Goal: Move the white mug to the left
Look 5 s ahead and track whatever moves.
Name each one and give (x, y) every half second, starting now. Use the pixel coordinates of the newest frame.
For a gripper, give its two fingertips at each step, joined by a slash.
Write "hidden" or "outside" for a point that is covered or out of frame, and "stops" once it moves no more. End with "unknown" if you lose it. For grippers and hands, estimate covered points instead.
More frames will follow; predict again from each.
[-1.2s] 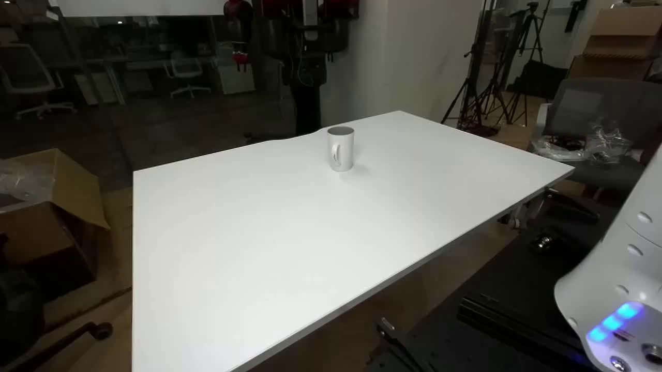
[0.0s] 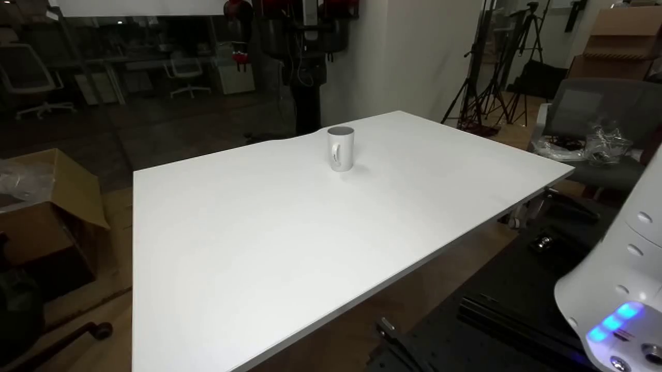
gripper: outside outside (474, 20)/(452, 22) (463, 26)/(441, 28) (428, 44)/(407, 46) (406, 43)/(384, 48) (391, 53)/(370, 60) (366, 90)/(348, 91) (365, 96)/(349, 100) (362, 104)/(348, 113) (346, 117)/(337, 126)

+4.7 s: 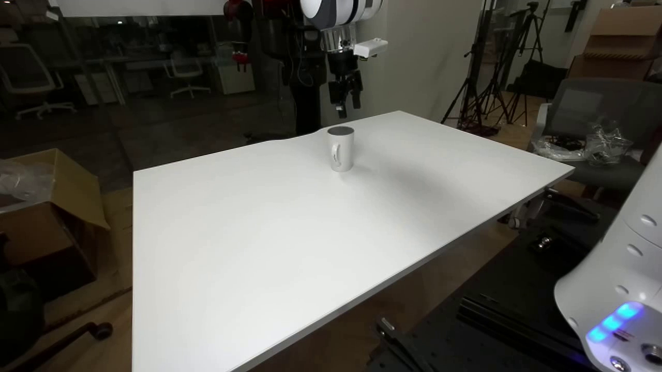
white mug: (341, 149) (341, 149) (341, 149) (341, 149) (341, 149) (340, 151) (339, 152) (320, 158) (300, 159) stops
gripper: (356, 108)/(343, 117) (343, 120)/(336, 130) (344, 126)/(339, 135) (346, 134)/(343, 143) (347, 140)/(346, 144) (346, 141)/(346, 142) (340, 143)/(340, 144) (319, 149)/(319, 150) (298, 151)/(298, 153) (291, 150)/(290, 152) (294, 147)/(287, 156)

